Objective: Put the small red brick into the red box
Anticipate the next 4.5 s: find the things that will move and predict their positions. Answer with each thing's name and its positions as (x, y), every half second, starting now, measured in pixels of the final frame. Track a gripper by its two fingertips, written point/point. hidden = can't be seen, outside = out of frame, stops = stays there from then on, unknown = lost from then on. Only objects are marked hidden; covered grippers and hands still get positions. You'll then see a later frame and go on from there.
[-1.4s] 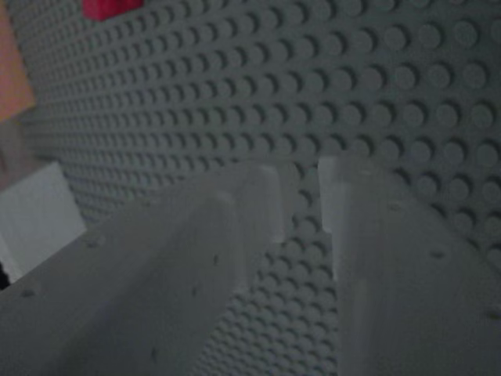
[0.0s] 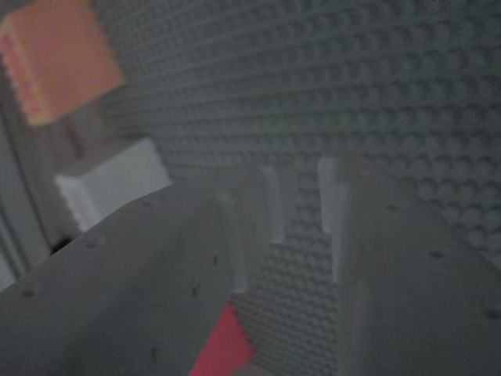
small red brick: hidden hidden (270, 155) (275, 180) (279, 192) (281, 191) (337, 155) (407, 110) hidden hidden
white robot gripper: (296, 188)/(321, 184) (240, 185)/(321, 184) (185, 182)/(321, 184) (210, 183)/(321, 184) (237, 184)/(321, 184) (251, 185)/(321, 184) (231, 184)/(321, 184) (204, 183)/(321, 184) (250, 186)/(321, 184) (296, 188)/(321, 184)

